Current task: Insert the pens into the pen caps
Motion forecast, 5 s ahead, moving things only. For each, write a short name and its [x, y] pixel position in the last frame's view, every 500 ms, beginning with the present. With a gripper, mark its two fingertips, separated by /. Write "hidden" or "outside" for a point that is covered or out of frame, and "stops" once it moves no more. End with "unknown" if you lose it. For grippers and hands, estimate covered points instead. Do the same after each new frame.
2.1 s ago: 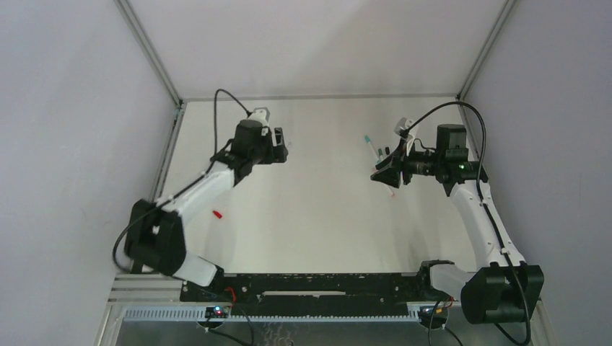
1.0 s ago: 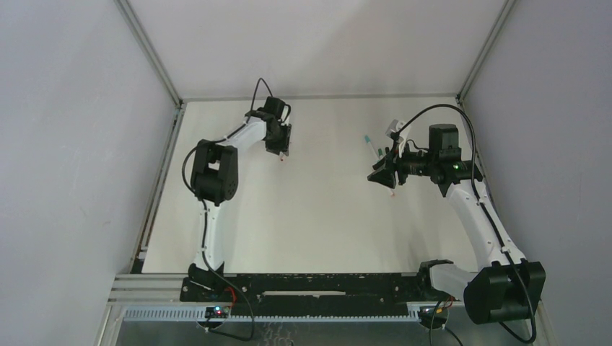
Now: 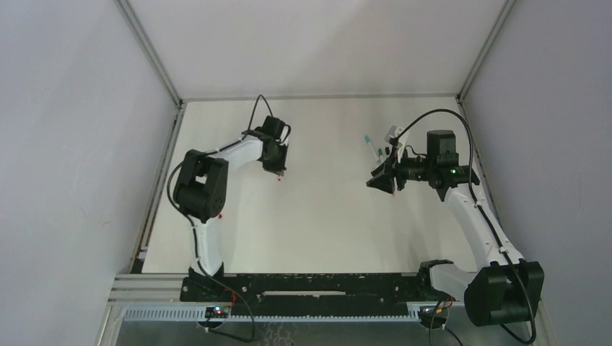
white pen with red tip: [283, 168] [303, 180] [328, 189] [337, 188] [345, 187] [349, 188] [353, 192] [355, 200] [356, 204] [358, 203] [360, 198]
robot's left gripper: [283, 173]/[283, 173] [301, 189]/[301, 189] [328, 195]/[329, 195] [338, 197]/[339, 198] [346, 193]/[346, 193] [349, 192]/[350, 192] [344, 193]/[354, 202] [332, 192]/[343, 209] [349, 195]/[354, 202] [355, 200]/[355, 200] [350, 186]/[350, 186]
robot's right gripper: [367, 183]/[372, 174] [365, 188]/[368, 177] [361, 191]/[364, 176] [354, 189]/[356, 177] [348, 187]/[350, 179] [345, 187]/[346, 185] [348, 185]/[348, 185] [352, 204]/[352, 204] [353, 208]/[353, 208] [353, 208]/[353, 208] [350, 211]/[349, 204]

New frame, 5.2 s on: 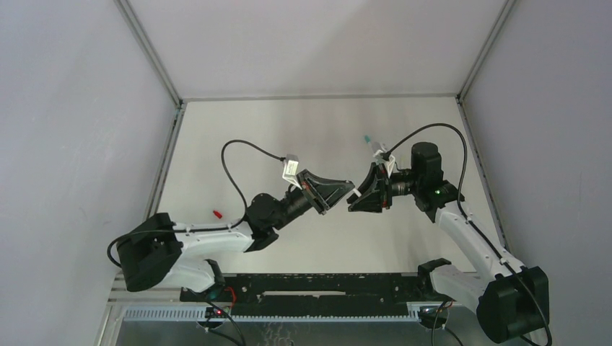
robot's left gripper: [351, 184]/[351, 184] [352, 183]/[352, 183] [349, 182]/[351, 185] [291, 185]/[303, 186] [225, 203]/[237, 193] [209, 221]/[218, 210] [214, 218]/[222, 208] [215, 216]/[222, 208] [216, 218]/[221, 212] [216, 216]/[218, 214] [244, 199]/[246, 198]

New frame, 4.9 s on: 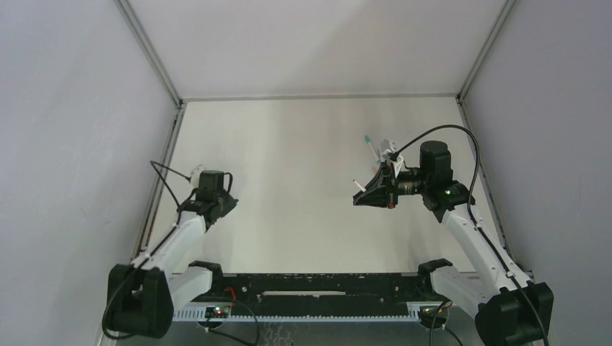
red pen cap: hidden [309, 207] hidden [313, 223] stops
robot's left gripper: [231, 204]/[233, 202] [307, 211]/[309, 212] [313, 226]/[314, 228] [308, 212]/[313, 220] [305, 218]/[306, 219] [309, 230]/[309, 230] [308, 221]/[308, 221] [308, 210]/[308, 210] [265, 175]/[282, 179] [279, 190]/[301, 197] [293, 205]/[317, 212]

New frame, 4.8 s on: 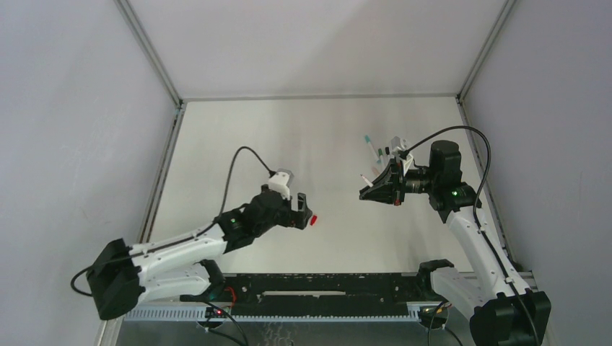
red pen cap: [314, 220] hidden hidden [314, 220] [314, 220] [317, 187] [330, 165] [341, 160] [346, 160] stops
robot's left gripper: [288, 205]/[311, 212] [301, 207]/[320, 214] [311, 215]/[322, 221] [314, 219]/[319, 222] [317, 219]/[317, 219] [316, 184]/[316, 184] [328, 166]/[328, 166] [339, 156]/[339, 156] [343, 159]/[343, 159] stops

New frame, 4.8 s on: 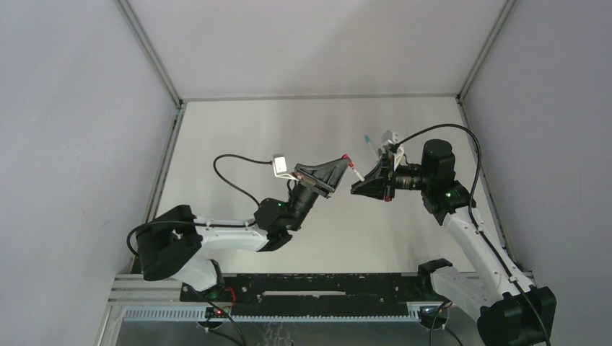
white pen with red tip: [361, 179] [361, 179] [361, 178] [362, 179] [365, 183] [366, 189] [369, 184] [379, 172] [392, 170] [392, 178] [390, 183]
red pen cap: [348, 161] [349, 161] [350, 162] [352, 163] [355, 169] [355, 176] [358, 173] [370, 162] [384, 161] [383, 169] [381, 173]
robot's left gripper: [346, 159]/[346, 159] [346, 160]/[346, 160] [347, 161]/[347, 161] [350, 163]/[350, 163] [356, 171]/[356, 171] [354, 179]/[354, 179] [333, 189]/[339, 192] [310, 204]/[322, 208] [307, 208]/[321, 212] [307, 208]/[320, 212] [297, 204]/[315, 212]
robot's right gripper: [352, 189]/[352, 188] [352, 189]/[352, 188] [352, 189]/[353, 188] [353, 188]/[353, 187] [356, 193]/[356, 192] [356, 200]/[356, 199] [360, 191]/[360, 190] [376, 180]/[377, 180] [392, 178]/[393, 178] [391, 182]/[396, 181] [398, 169]/[405, 166]

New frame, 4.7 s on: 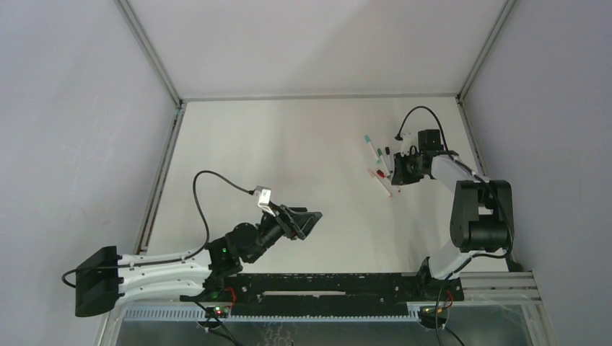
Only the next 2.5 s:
robot's left gripper: [306, 208]/[319, 213] [277, 177]/[298, 184] [202, 130]/[231, 135] [181, 143]/[213, 151] [176, 152]/[208, 163] [172, 159]/[204, 172]
robot's right gripper: [393, 182]/[398, 181] [400, 159]/[425, 143] [427, 113]/[467, 98] [448, 101]/[492, 91] [449, 105]/[492, 93] [446, 111]/[488, 97]

